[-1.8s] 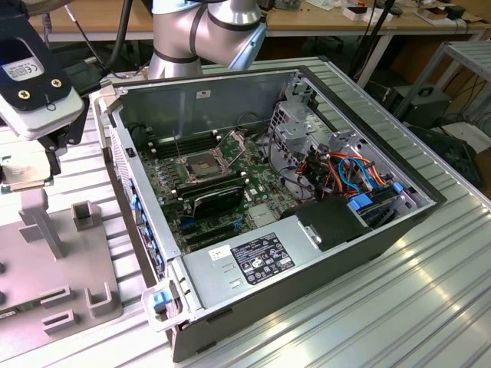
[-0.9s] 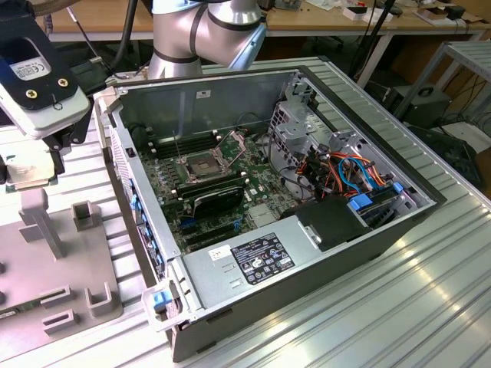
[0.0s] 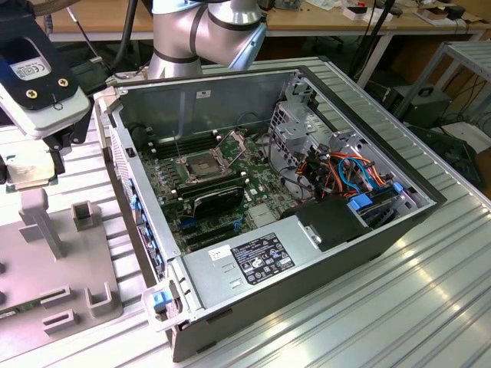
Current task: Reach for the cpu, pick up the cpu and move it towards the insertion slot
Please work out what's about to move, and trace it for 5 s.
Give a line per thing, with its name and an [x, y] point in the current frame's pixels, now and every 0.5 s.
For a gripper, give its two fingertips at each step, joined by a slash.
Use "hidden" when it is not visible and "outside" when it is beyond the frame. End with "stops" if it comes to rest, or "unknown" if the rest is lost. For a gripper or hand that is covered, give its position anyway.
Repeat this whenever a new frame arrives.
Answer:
square silver CPU chip: [31, 170] [35, 169] [39, 169] [42, 168] [46, 167] [49, 166] [54, 165] [59, 165] [66, 163] [71, 162] [74, 162]
gripper: [62, 181]/[14, 189] [65, 180]/[18, 188] [69, 179]/[22, 187] [72, 178]/[25, 186] [75, 178]/[29, 186] [78, 177]/[32, 185] [82, 176]/[36, 184] [86, 175]/[41, 183] [93, 173]/[49, 181] [97, 173]/[53, 180] [100, 172]/[56, 179]

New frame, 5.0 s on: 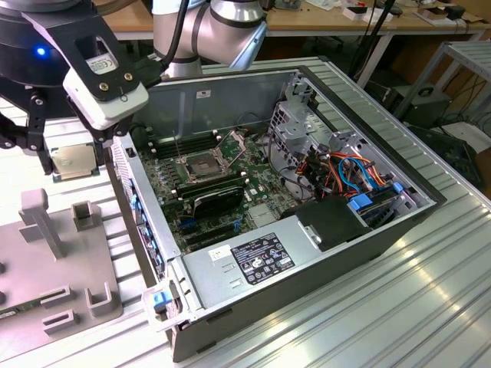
square silver CPU chip: [74, 162] [77, 161] [81, 161] [84, 160] [88, 159] [92, 159] [96, 158] [101, 157] [105, 156] [111, 155] [117, 154]
gripper: [100, 172]/[56, 179] [103, 171]/[60, 178] [106, 170]/[63, 178] [110, 170]/[67, 177] [113, 169]/[70, 176] [116, 168]/[74, 175] [120, 167]/[78, 174] [124, 166]/[83, 173] [128, 165]/[87, 172] [132, 165]/[92, 171] [138, 163]/[98, 170]

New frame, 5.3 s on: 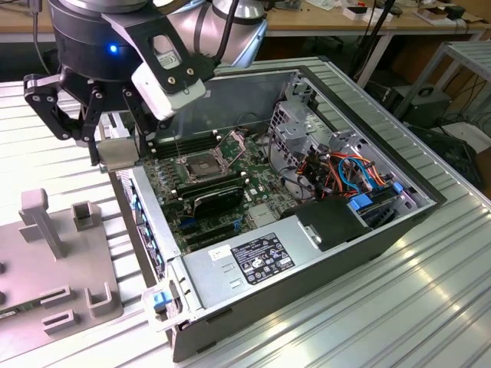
square silver CPU chip: [118, 153] [121, 153] [123, 153] [125, 152] [127, 152] [130, 151] [132, 151] [136, 150] [139, 150] [142, 149] [147, 148]
gripper: [140, 163]/[101, 169] [142, 162]/[103, 169] [145, 162]/[106, 168] [147, 161]/[108, 168] [148, 161]/[110, 167] [151, 160]/[113, 167] [153, 160]/[115, 166] [156, 159]/[118, 166] [158, 159]/[121, 165] [162, 158]/[125, 164] [166, 157]/[130, 163]

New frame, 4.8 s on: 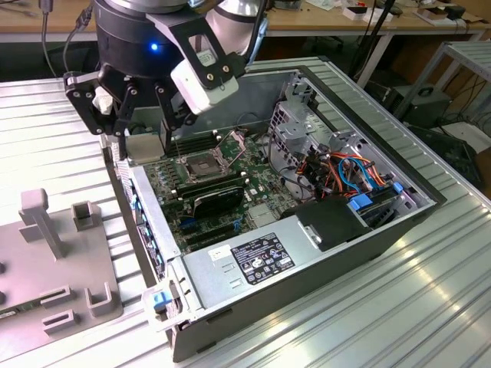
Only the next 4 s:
square silver CPU chip: [144, 149] [151, 147] [159, 146] [169, 144] [178, 142] [189, 139] [203, 135] [217, 130] [229, 127]
gripper: [164, 157]/[128, 163] [170, 156]/[134, 162] [177, 155]/[141, 160] [184, 153]/[149, 159] [193, 151]/[159, 156] [202, 149]/[169, 154] [219, 143]/[189, 147] [232, 136]/[203, 141] [244, 132]/[216, 136]

